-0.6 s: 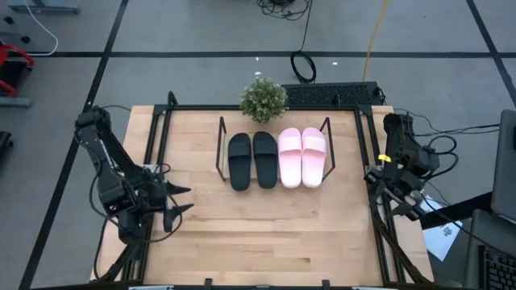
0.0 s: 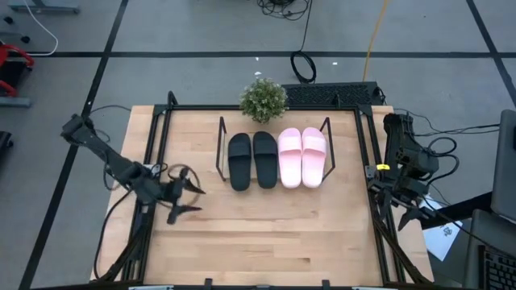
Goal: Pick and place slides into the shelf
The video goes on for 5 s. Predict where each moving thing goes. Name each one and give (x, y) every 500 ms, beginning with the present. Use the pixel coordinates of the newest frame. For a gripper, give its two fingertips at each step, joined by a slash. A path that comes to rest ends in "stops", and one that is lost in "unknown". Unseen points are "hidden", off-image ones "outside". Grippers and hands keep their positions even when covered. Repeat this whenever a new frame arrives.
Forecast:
robot's left gripper: (206, 195)/(202, 210) (197, 191)/(191, 206) (198, 197)/(192, 211) (198, 197)/(192, 211) (198, 197)/(192, 211) (199, 191)/(196, 204) (199, 190)/(196, 203) (200, 187)/(197, 200) stops
robot's right gripper: (400, 230)/(383, 221) (402, 234)/(386, 226) (384, 237)/(369, 227) (373, 232)/(359, 222) (367, 225)/(354, 215) (339, 207)/(331, 195) (346, 214)/(336, 202) (342, 211)/(333, 200) (341, 212)/(332, 200) (339, 210)/(331, 197) (337, 212)/(329, 201)

